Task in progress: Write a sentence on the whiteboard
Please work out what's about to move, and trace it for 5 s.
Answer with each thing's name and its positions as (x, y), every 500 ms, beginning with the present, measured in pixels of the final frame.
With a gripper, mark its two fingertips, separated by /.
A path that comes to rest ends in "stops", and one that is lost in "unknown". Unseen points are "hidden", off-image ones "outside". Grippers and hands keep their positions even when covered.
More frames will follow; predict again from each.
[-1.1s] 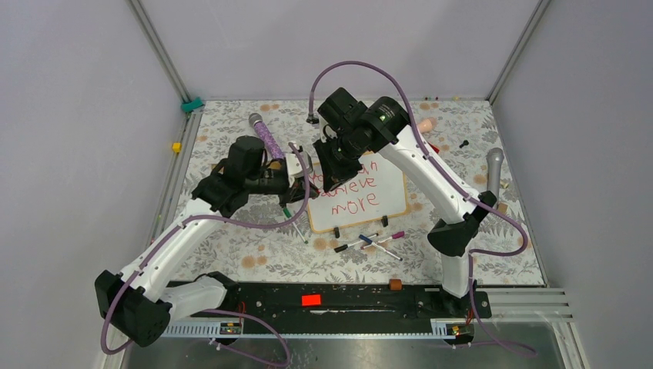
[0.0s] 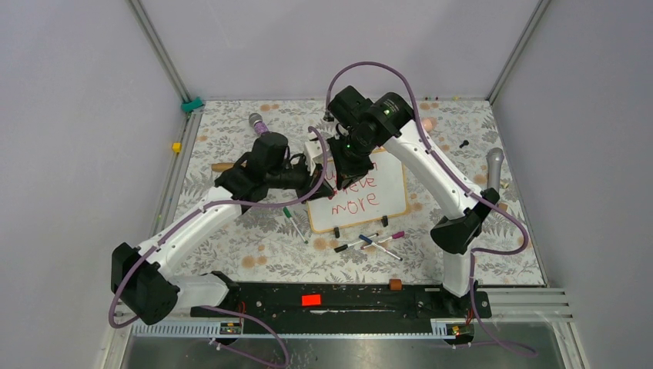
red marker: (346, 180) (353, 180) (346, 178) (389, 198) (410, 212) (406, 219) (397, 223) (392, 242) stops
red marker cap: (333, 195) (344, 195) (336, 192) (379, 211) (404, 224) (400, 231) (387, 235) (376, 241) stops
blue-capped marker: (381, 248) (381, 248) (381, 248) (381, 248) (380, 250) (378, 261) stops
robot's left gripper: (335, 190)/(335, 191) (338, 159)/(338, 160) (336, 163)/(336, 163) (303, 157)/(320, 182) (277, 178)/(302, 189) (268, 195)/(293, 202) (271, 201)/(296, 206) (268, 202)/(295, 204) (253, 197)/(283, 196) (236, 198)/(266, 198) (227, 200)/(257, 198)
robot's right gripper: (338, 189)/(340, 189) (346, 192)/(348, 191) (342, 187)/(344, 186) (382, 207)/(384, 206) (406, 222)/(409, 222) (401, 229)/(404, 229) (391, 233)/(394, 234) (392, 216)/(420, 225) (430, 202)/(458, 213) (433, 187)/(461, 193) (431, 178)/(459, 184)

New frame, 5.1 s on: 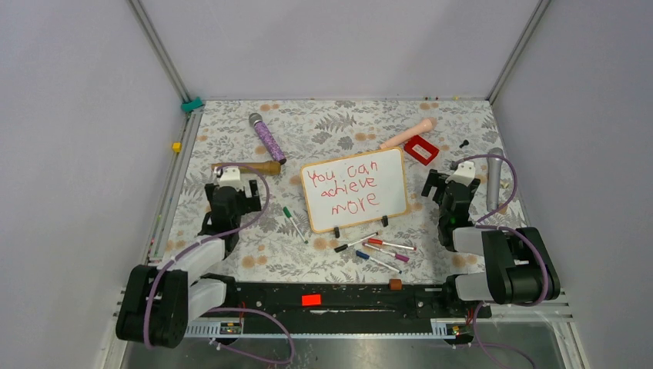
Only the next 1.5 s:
robot's left gripper: (225, 196)/(254, 193) (221, 178)/(250, 176) (222, 182)/(249, 179) (229, 177)/(256, 177)

